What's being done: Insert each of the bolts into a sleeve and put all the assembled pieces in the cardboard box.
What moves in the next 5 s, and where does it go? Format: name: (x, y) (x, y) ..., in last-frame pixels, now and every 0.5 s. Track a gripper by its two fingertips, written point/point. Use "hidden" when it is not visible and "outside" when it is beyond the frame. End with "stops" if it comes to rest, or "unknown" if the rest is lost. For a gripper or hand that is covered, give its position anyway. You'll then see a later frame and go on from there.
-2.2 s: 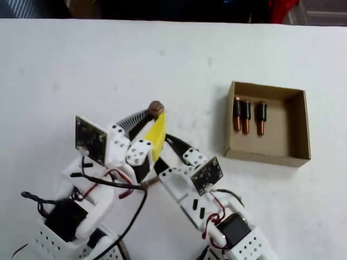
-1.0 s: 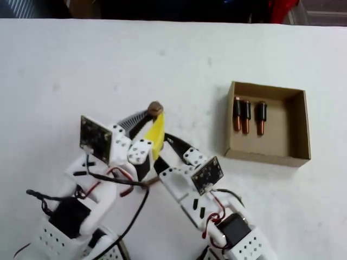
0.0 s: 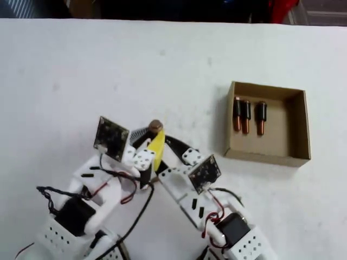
copper bolt: (157, 133) (159, 141) (159, 146) (158, 148) (157, 147) (157, 147) (158, 149) (180, 141) (207, 129) (234, 118) (247, 119)
black sleeve: hidden (158, 142) hidden hidden (156, 145) (156, 145) (157, 147) (179, 139) (207, 127) (231, 117) hidden
left gripper: (151, 128)/(163, 129) (150, 128)/(171, 134) (142, 122)/(165, 129) (115, 117)/(130, 122) (78, 116)/(81, 116) (78, 135)/(81, 135) (90, 151)/(95, 152) (92, 157)/(96, 158) (93, 160)/(97, 161) stops
right gripper: (150, 145)/(162, 136) (150, 143)/(163, 134) (150, 144)/(162, 135) (149, 145)/(161, 136) (149, 146)/(161, 138) (149, 146)/(161, 138) (150, 148)/(162, 141) (172, 142)/(185, 135) (200, 129)/(213, 125) (226, 118)/(240, 116) (241, 117)/(254, 116)

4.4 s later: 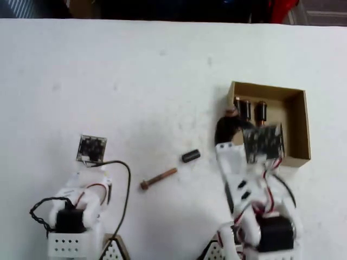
copper bolt: (231, 118) (245, 119) (258, 120) (272, 121) hidden hidden hidden hidden (265, 120) stops
black sleeve: (231, 117) hidden hidden hidden hidden hidden hidden hidden (265, 115) stops
right gripper: (223, 118)/(237, 116) (238, 117)/(251, 116) (252, 116)/(265, 116) (267, 114)/(279, 116) (260, 114)/(274, 115) (254, 108)/(268, 108) (233, 105)/(247, 102) (217, 106)/(231, 100) (211, 120)/(225, 114) (206, 137)/(220, 130) (203, 143)/(217, 136)

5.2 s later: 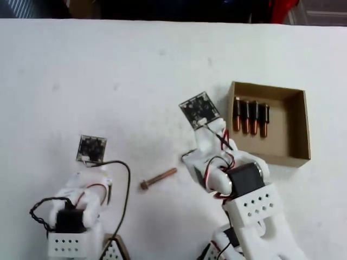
black sleeve: (191, 156) (191, 156) (191, 156) (191, 156) (189, 155) (184, 154) (185, 152) (186, 151) (188, 151) (189, 150) hidden
right gripper: (202, 144)/(216, 138) (188, 145)/(216, 138) (185, 145)/(211, 138) (183, 146)/(206, 149) (180, 146)/(200, 156) (179, 147)/(193, 157) (179, 150)/(192, 152) (180, 152)/(193, 148) (182, 152)/(194, 147) (183, 152)/(194, 145) (184, 154)/(195, 146)

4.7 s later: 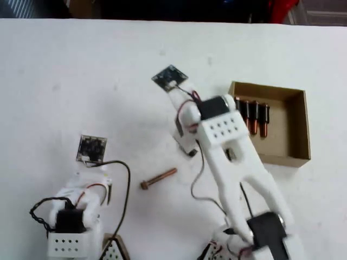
right gripper: (184, 152)/(195, 144) (185, 155)/(195, 147) (186, 159)/(196, 150) (186, 161)/(196, 153) (185, 160)/(195, 152) (184, 157)/(194, 149) (185, 156)/(195, 148) (186, 157)/(196, 149) (187, 157)/(197, 148) (189, 154)/(200, 146) (192, 160)/(202, 151)

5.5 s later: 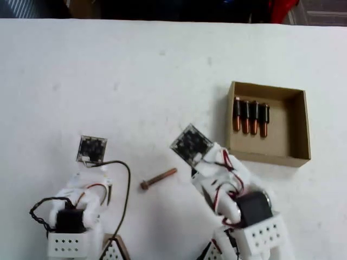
left gripper: (94, 161)/(98, 162) (94, 161)/(98, 163) (94, 161)/(99, 163) (94, 161)/(99, 163) (94, 161)/(98, 163) (94, 161)/(98, 162) (93, 160)/(97, 161) (89, 159)/(94, 160) (86, 158)/(91, 159) (79, 155)/(84, 156) (91, 156)/(96, 158)
right gripper: (194, 171)/(205, 162) (201, 165)/(213, 157) (209, 158)/(221, 152) (215, 153)/(228, 148) (215, 156)/(228, 151) (215, 159)/(228, 154) (216, 161)/(229, 156) (219, 161)/(232, 157) (222, 162)/(235, 158) stops

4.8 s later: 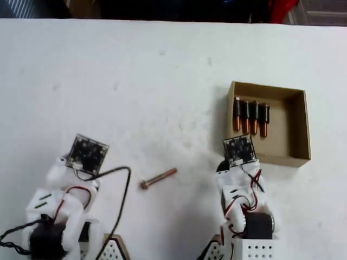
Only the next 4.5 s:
copper bolt: (158, 179) (158, 179) hidden (158, 179) (158, 179) (158, 179) (154, 174) (149, 167) (139, 157) (130, 156)
left gripper: (75, 153)/(79, 154) (116, 160)/(120, 164) (133, 172)/(142, 186) (146, 175)/(156, 195) (151, 174)/(160, 192) (153, 173)/(161, 190) (149, 169)/(155, 182) (144, 164)/(148, 174) (134, 153)/(135, 162) (124, 151)/(122, 159)

